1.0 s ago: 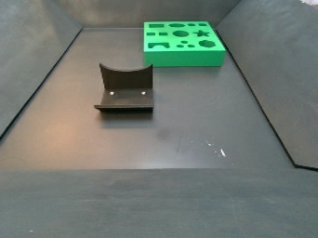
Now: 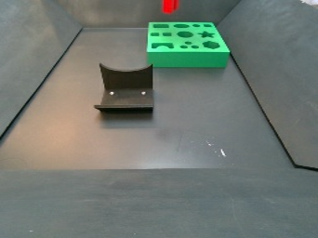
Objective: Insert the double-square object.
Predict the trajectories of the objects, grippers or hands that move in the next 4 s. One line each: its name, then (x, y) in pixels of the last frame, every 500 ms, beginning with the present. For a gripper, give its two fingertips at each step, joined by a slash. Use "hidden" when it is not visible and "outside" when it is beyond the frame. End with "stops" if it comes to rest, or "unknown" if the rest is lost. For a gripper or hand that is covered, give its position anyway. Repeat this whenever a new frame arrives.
red double-square peg: (170, 1) (173, 10) (175, 16) (170, 18) (162, 17) (159, 17) (161, 22) (163, 29) (163, 34)
robot gripper: outside (174, 8)/(163, 6) (173, 15)/(166, 12) (165, 17)/(163, 13) (156, 15)/(155, 12) (152, 15)/(152, 11) (154, 19)/(154, 16) (156, 28)/(156, 24) (157, 33)/(157, 29)

